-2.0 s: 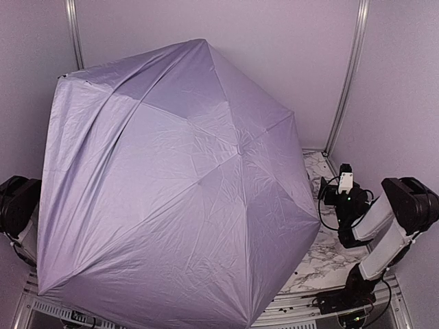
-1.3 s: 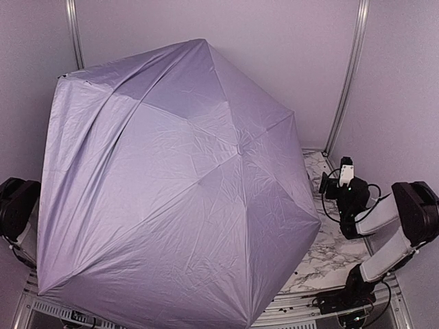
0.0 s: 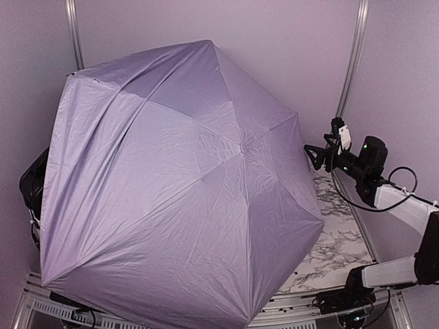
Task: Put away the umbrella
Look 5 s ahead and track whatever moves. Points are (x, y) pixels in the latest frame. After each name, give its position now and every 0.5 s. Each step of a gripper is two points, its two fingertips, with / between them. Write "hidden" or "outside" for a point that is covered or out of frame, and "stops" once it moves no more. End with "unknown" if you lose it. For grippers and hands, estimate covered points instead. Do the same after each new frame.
lilac folding umbrella: (178, 192) (193, 177) (225, 126) (209, 80) (203, 57) (234, 80) (252, 98) (254, 111) (253, 107) (253, 103) (258, 83)
robot's left gripper: (192, 177)/(195, 201) (205, 182)/(205, 185) (212, 159)/(213, 159) (204, 131)/(204, 131) (210, 122)/(211, 122) (232, 160)/(233, 160) (240, 179)/(240, 179) (241, 182)/(241, 182) (233, 179)/(256, 197) (245, 172)/(260, 189) (255, 182)/(256, 183)
robot's right gripper: (305, 147)/(323, 136) (306, 142)/(324, 132) (313, 115)/(335, 109) (341, 90)/(366, 93) (338, 125)/(361, 129) (256, 129)/(269, 119) (234, 116)/(245, 111) (236, 111)/(237, 111) (240, 109)/(241, 108) (258, 79)/(257, 78) (262, 74)/(260, 70)

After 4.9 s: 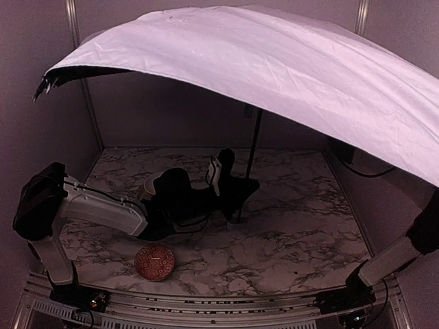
lilac folding umbrella: (261, 86) (246, 74) (242, 75) (249, 87) (255, 90) (262, 95) (259, 99) (258, 104) (257, 103) (252, 109) (250, 114)
robot's left gripper: (257, 183)/(258, 183) (248, 175)/(249, 175) (241, 175)/(242, 175) (240, 176)/(258, 188) (257, 180)/(257, 180) (259, 187)/(260, 188) (259, 187)/(260, 188) (259, 188)/(260, 188) (259, 187)/(260, 188) (257, 184)/(258, 184) (253, 178)/(254, 179)
robot's right gripper: (260, 78)/(257, 75) (248, 88)/(256, 86) (246, 95)/(247, 95) (251, 98)/(252, 98) (255, 94)/(255, 93) (270, 78)/(272, 77) (275, 67)/(277, 68) (274, 59)/(276, 60) (273, 59)/(275, 59) (267, 64)/(271, 64) (260, 71)/(273, 72)

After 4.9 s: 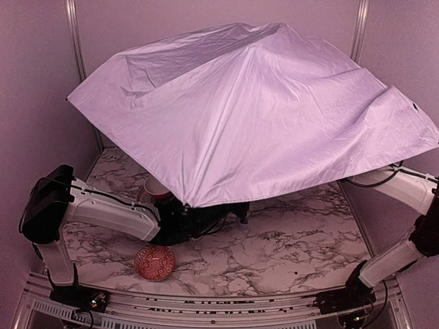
lilac folding umbrella: (251, 115) (249, 112) (254, 111) (257, 111) (256, 111) (258, 119) (263, 144) (268, 151) (261, 154) (245, 160) (266, 131)
robot's left gripper: (253, 180)/(254, 180) (249, 180)/(250, 181) (246, 176)/(247, 177) (245, 177)/(247, 177) (246, 177)/(247, 177) (246, 177)/(247, 178) (244, 184)/(255, 190) (238, 194)/(253, 209) (226, 188)/(244, 206) (224, 195)/(240, 212) (229, 191)/(245, 211)
robot's right gripper: (259, 68)/(273, 69) (261, 75)/(277, 76) (265, 76)/(282, 77) (265, 69)/(277, 70) (265, 66)/(275, 67) (267, 69)/(272, 69) (264, 69)/(267, 69) (274, 61)/(276, 61) (267, 92)/(269, 90) (252, 174)/(255, 173) (264, 144)/(267, 143)

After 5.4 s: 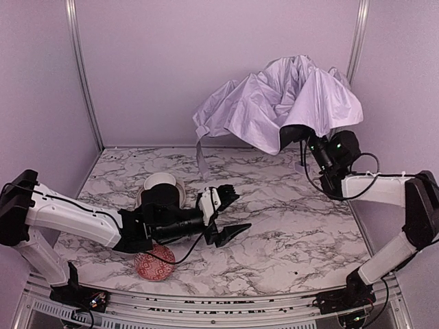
lilac folding umbrella: (283, 110) (281, 113) (282, 113) (288, 110) (289, 110) (290, 114) (294, 135) (274, 146) (269, 126) (267, 117) (271, 99)
robot's left gripper: (238, 197)/(250, 225) (209, 190)/(221, 214) (223, 199)/(229, 217) (235, 202)/(241, 220) (243, 215)/(244, 216) (227, 213)/(227, 213) (228, 168)/(228, 168) (236, 175)/(236, 175) (237, 196)/(237, 197) (211, 183)/(220, 211) (189, 184)/(202, 210)
robot's right gripper: (293, 105)/(296, 104) (296, 110)/(298, 109) (293, 94)/(295, 91) (295, 85)/(296, 81) (295, 83)/(296, 79) (297, 83)/(299, 79) (295, 116)/(295, 111) (282, 122)/(284, 119) (286, 112)/(287, 108) (287, 102)/(289, 99) (297, 79)/(299, 76)

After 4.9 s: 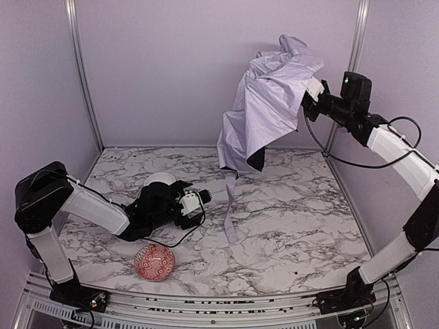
lilac folding umbrella: (266, 108) (278, 96) (244, 207) (238, 228) (240, 228) (241, 229) (241, 229) (241, 229) (241, 229) stops
robot's left gripper: (192, 185)/(203, 212) (183, 177)/(198, 202) (178, 175)/(197, 199) (192, 184)/(208, 212) (200, 185)/(211, 213) (230, 213)/(233, 245) (238, 223)/(239, 250) (216, 176)/(230, 201) (228, 166)/(245, 180) (234, 187)/(242, 193) (236, 188)/(236, 188)
robot's right gripper: (290, 92)/(291, 89) (292, 77)/(294, 74) (252, 188)/(252, 185) (238, 218)/(244, 191) (265, 217)/(280, 207) (251, 162)/(264, 153) (232, 199)/(235, 197) (268, 164)/(281, 161) (277, 182)/(290, 180) (271, 186)/(273, 186) (266, 184)/(270, 184)

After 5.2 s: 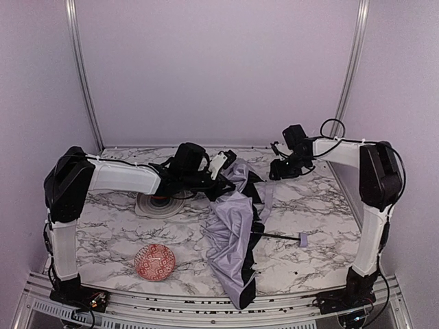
robot's left gripper: (234, 188)/(234, 188) (230, 197)/(230, 197) stops
robot's right gripper: (269, 178)/(280, 177) (266, 196)/(283, 195) (282, 166)/(297, 165) (274, 194)/(290, 191) (271, 195)/(277, 194) (274, 180)/(288, 178) (269, 207)/(282, 213) (269, 208)/(279, 218) (267, 203)/(275, 215) (267, 201)/(273, 216) (265, 196)/(270, 211)

